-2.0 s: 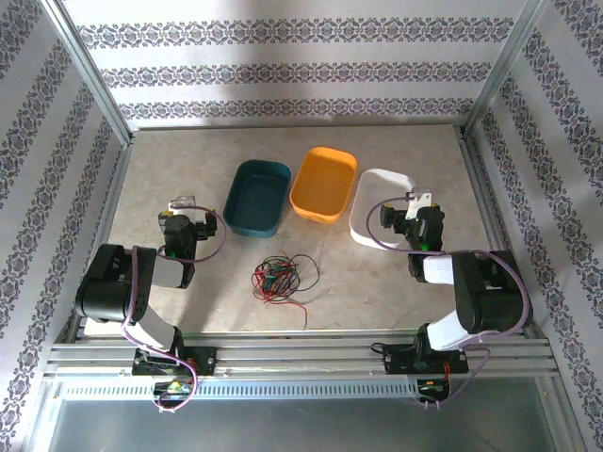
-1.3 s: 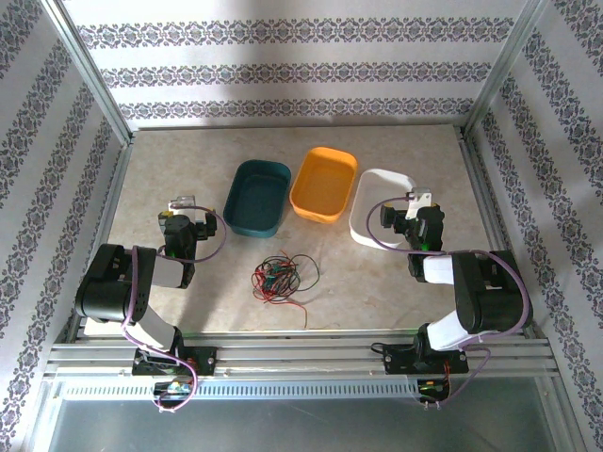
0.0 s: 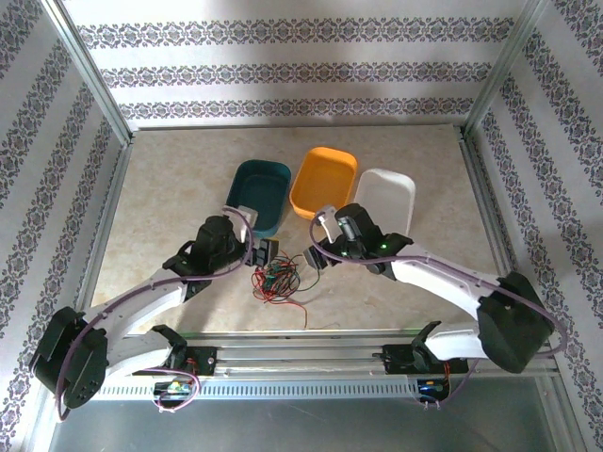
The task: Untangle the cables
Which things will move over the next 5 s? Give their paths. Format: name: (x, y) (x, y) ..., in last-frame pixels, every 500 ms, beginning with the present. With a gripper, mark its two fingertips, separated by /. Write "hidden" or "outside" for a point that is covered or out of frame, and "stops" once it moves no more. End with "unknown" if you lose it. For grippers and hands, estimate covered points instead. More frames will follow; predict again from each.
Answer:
black cable: (290, 275) (290, 275) (291, 274) (293, 271) (304, 246) (327, 217) (369, 194) (381, 185) (388, 182) (370, 202) (370, 192)
black cable: (279, 277) (279, 277) (278, 278) (280, 275) (289, 271) (292, 268) (295, 266) stops
black cable: (280, 279) (280, 279) (279, 280) (281, 277) (289, 273) (292, 270) (295, 267) stops
black cable: (280, 280) (280, 280) (279, 281) (281, 278) (289, 273) (292, 271) (295, 268) stops
tangled red cables: (277, 285) (277, 285) (277, 285) (279, 282) (287, 275) (292, 273) (294, 271) stops
tangled green cables: (274, 278) (274, 278) (273, 279) (274, 276) (282, 269) (285, 265) (288, 262) stops
robot's left gripper: (246, 229)/(275, 241) (269, 255)/(289, 270) (262, 263)/(279, 273) (266, 261)/(280, 268) (267, 251)/(292, 263) (269, 250)/(294, 262) (272, 248)/(298, 260) stops
robot's right gripper: (308, 251)/(328, 237) (307, 266)/(325, 256) (305, 262)/(317, 254) (308, 250)/(308, 250) (319, 213)/(319, 213) (353, 181)/(353, 181) (408, 157)/(408, 157) (432, 139)/(432, 139) (436, 148)/(436, 148) (410, 189)/(410, 189) (409, 181)/(409, 181)

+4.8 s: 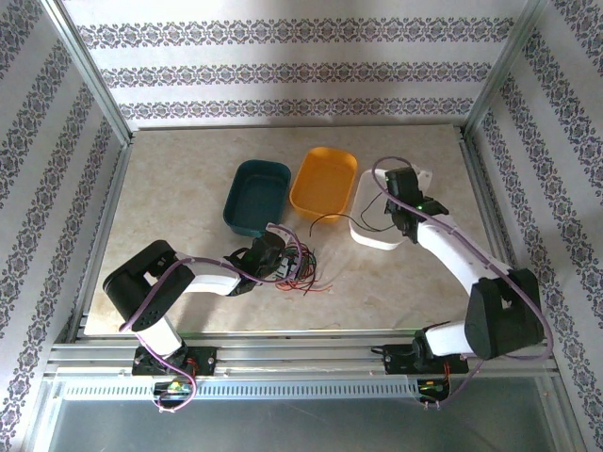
black cable: (358, 214) (388, 159) (384, 180) (379, 201) (376, 214) (378, 216) stops
black cable: (297, 266) (297, 266) (297, 266) (297, 266) (297, 266) (297, 266) (297, 266) (299, 263) (303, 253) (308, 242) (331, 195)
robot's left gripper: (272, 246)/(300, 259) (272, 246)/(300, 259) (272, 246)/(300, 259) (272, 246)/(300, 259) (272, 246)/(300, 258) (269, 242)/(298, 254) (269, 239)/(299, 249) (263, 234)/(294, 241) (264, 235)/(294, 243) (267, 246)/(296, 256) (267, 249)/(296, 260)
robot's right gripper: (410, 201)/(410, 201) (429, 138)/(429, 138) (442, 138)/(442, 138) (409, 187)/(409, 187) (394, 209)/(395, 209) (392, 190)/(409, 196) (332, 210)/(348, 209) (307, 248)/(316, 246) (311, 254)/(313, 254) (325, 234)/(325, 234) (353, 187)/(353, 187)

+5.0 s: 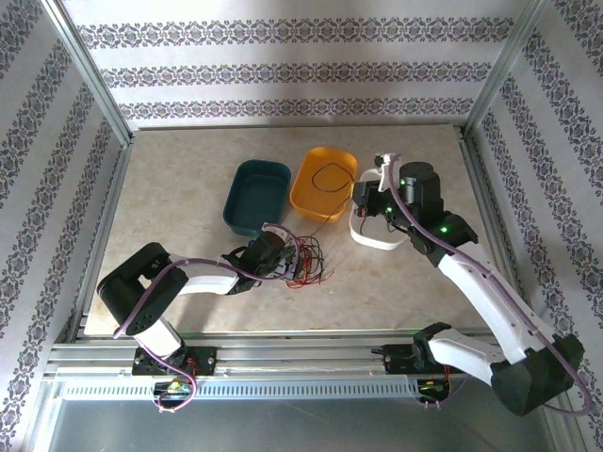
black cable: (331, 195) (368, 168) (393, 146) (419, 147) (410, 165) (393, 185) (379, 201) (379, 204) stops
robot's right gripper: (353, 186)/(353, 186) (404, 152)/(404, 152) (425, 129)/(425, 129) (447, 129)/(447, 129) (446, 139)/(446, 139) (404, 170)/(404, 170) (384, 185)/(384, 185) (394, 196)/(394, 196) (386, 210)/(386, 210) (383, 211)/(392, 217) (388, 198)/(401, 205)

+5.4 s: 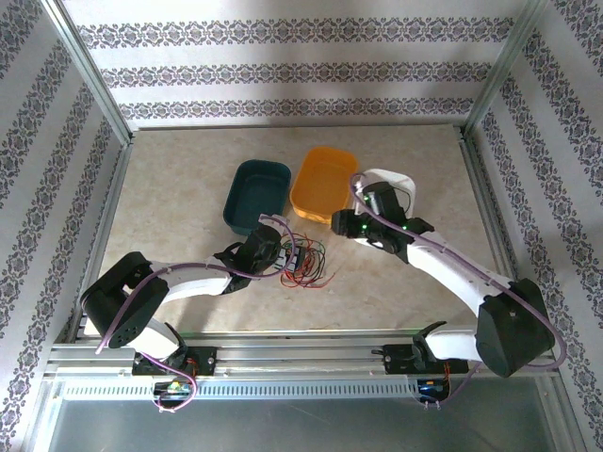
black cable: (306, 261) (306, 261) (307, 261) (311, 254) (333, 227) (401, 179) (425, 167) (411, 176) (397, 189) (387, 202) (382, 208)
robot's right gripper: (334, 220)/(346, 220) (322, 248)/(329, 248) (320, 249)/(327, 249) (325, 247)/(325, 247) (354, 204)/(354, 204) (430, 165)/(430, 165) (451, 162)/(451, 162) (431, 164)/(431, 164) (415, 180)/(415, 180) (406, 197)/(406, 197) (400, 212)/(400, 212)

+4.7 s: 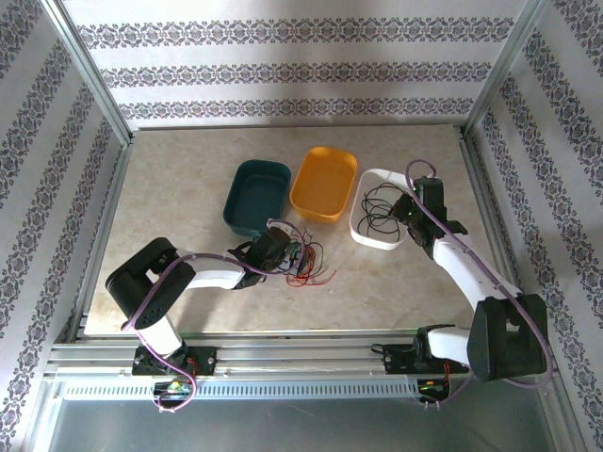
black cable: (306, 261) (306, 261) (306, 261) (306, 261) (306, 261) (306, 261) (308, 259) (317, 247) (342, 224) (383, 208) (406, 192)
robot's right gripper: (403, 205)/(403, 205) (399, 215)/(399, 215) (396, 211)/(405, 216) (375, 209)/(386, 213) (318, 250)/(327, 248) (316, 251)/(324, 250) (321, 252)/(322, 251) (334, 228)/(334, 228) (367, 197)/(367, 197) (423, 175)/(423, 175) (445, 163)/(445, 163)

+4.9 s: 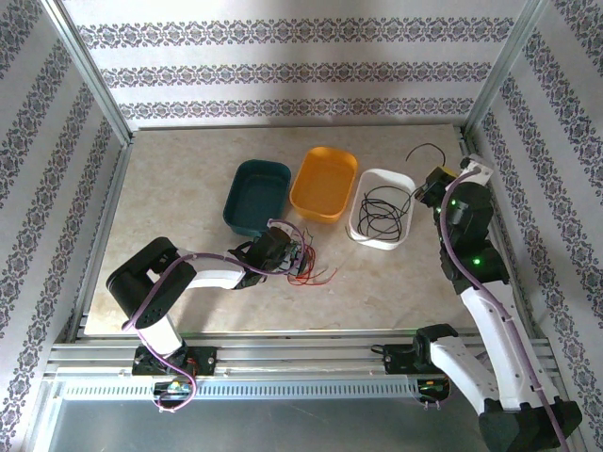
black cable: (404, 196) (416, 176) (434, 177) (414, 186) (392, 202) (380, 212) stops
tangled red cables: (303, 266) (303, 266) (303, 266) (303, 266) (303, 266) (303, 266) (303, 266) (303, 266) (305, 265) (312, 260) (321, 253)
robot's right gripper: (439, 169)/(439, 169) (455, 152)/(455, 152) (472, 152)/(472, 152) (449, 157)/(449, 157) (404, 190)/(404, 190) (393, 199)/(405, 206) (363, 203)/(378, 206) (321, 261)/(334, 256) (339, 268)/(339, 268) (372, 201)/(372, 201) (420, 165)/(420, 165)

